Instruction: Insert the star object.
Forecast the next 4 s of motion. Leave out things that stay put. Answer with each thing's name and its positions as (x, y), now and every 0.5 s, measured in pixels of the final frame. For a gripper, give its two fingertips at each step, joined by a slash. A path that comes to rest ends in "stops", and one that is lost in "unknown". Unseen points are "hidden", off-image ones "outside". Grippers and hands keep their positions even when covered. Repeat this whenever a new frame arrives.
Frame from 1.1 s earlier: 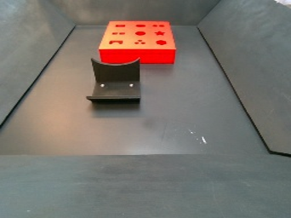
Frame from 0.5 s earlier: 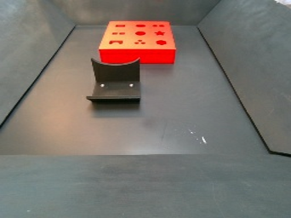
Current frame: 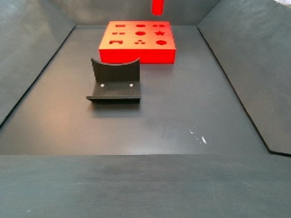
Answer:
red star peg: (158, 3) (158, 10) (159, 15) (160, 18) (159, 18) stops
robot gripper: outside (151, 3)/(164, 4) (152, 8)/(165, 10) (153, 11)/(166, 13) (153, 11)/(165, 13) (151, 11)/(164, 13) (151, 12)/(164, 13) (151, 13)/(164, 15) (151, 15)/(164, 16)

